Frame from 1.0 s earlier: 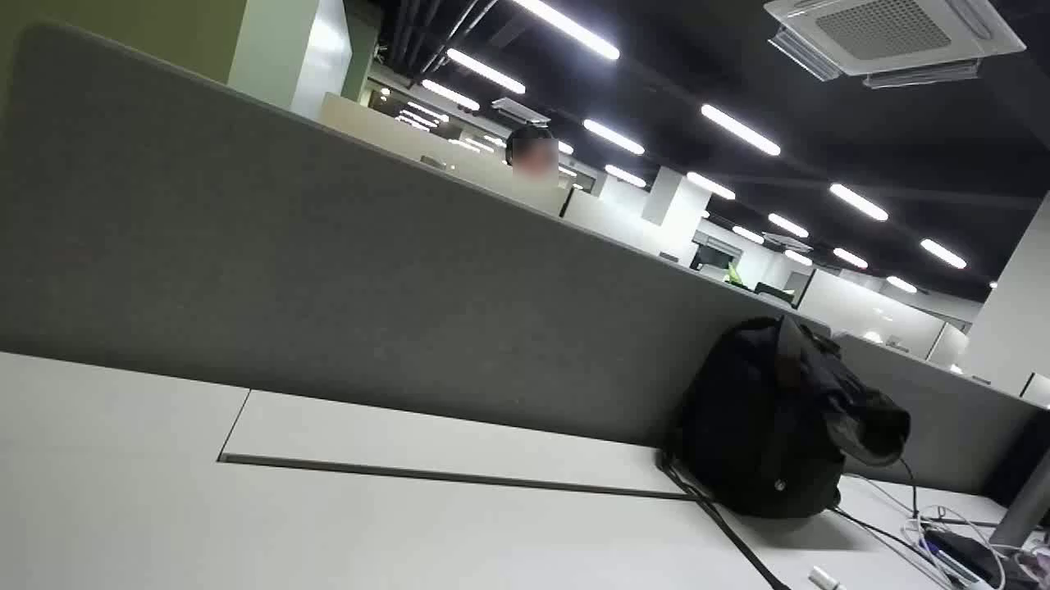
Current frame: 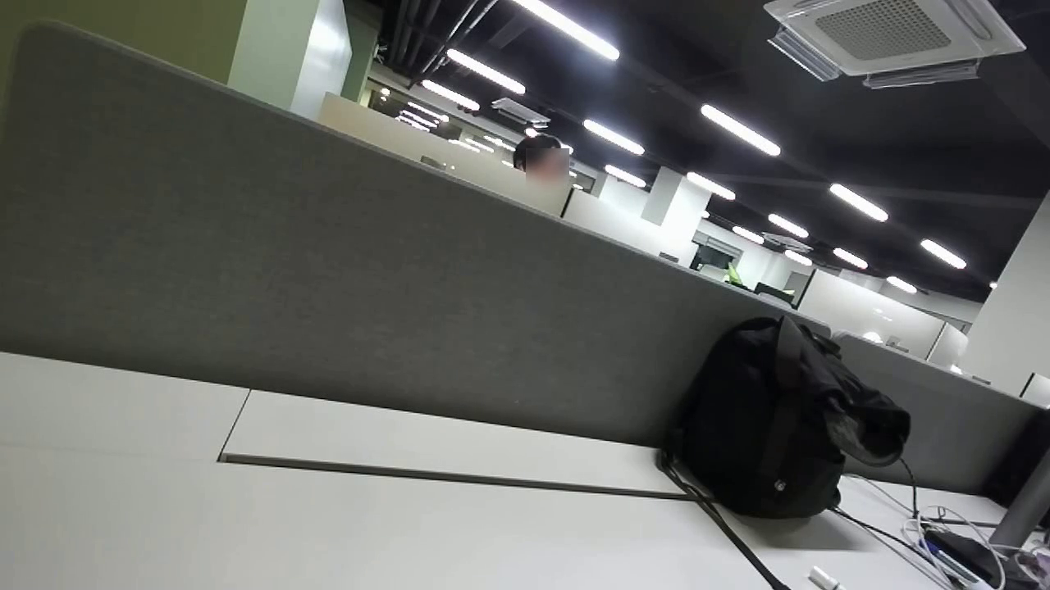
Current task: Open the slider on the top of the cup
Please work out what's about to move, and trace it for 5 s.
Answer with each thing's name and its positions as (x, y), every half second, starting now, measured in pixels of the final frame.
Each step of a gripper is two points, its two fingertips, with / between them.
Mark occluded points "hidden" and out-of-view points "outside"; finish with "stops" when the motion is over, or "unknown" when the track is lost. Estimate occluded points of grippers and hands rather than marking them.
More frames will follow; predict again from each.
gripper: outside (949, 486)/(945, 491) (935, 560)/(934, 561) (941, 568)/(941, 568) (938, 564)/(938, 565) (924, 575)/(924, 575) outside outside outside outside outside

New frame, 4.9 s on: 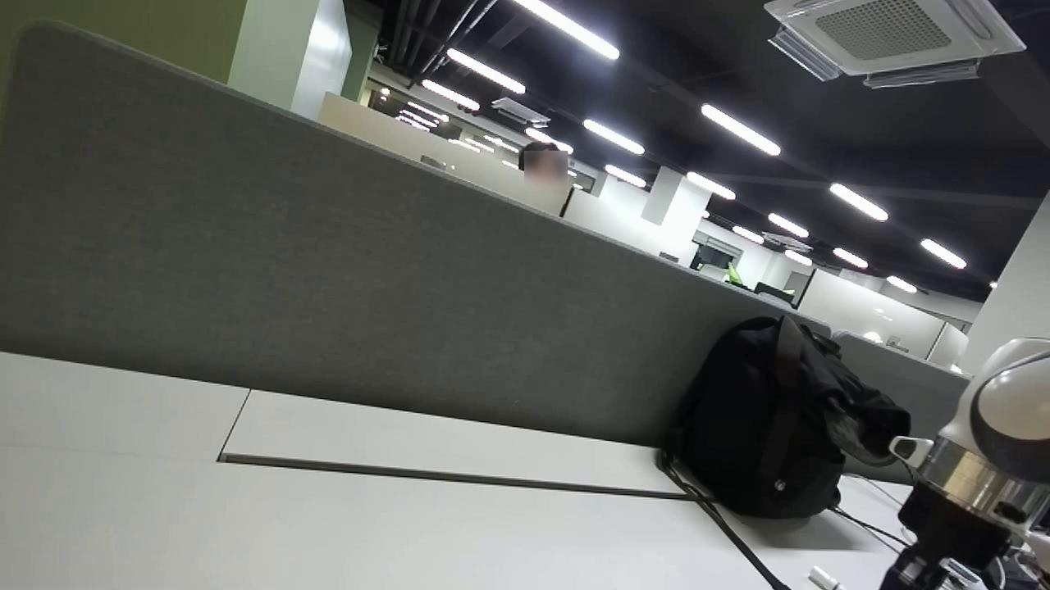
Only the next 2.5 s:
gripper: outside outside outside (871, 554)/(871, 554) (977, 505)/(977, 508) (1032, 507)/(1033, 528)

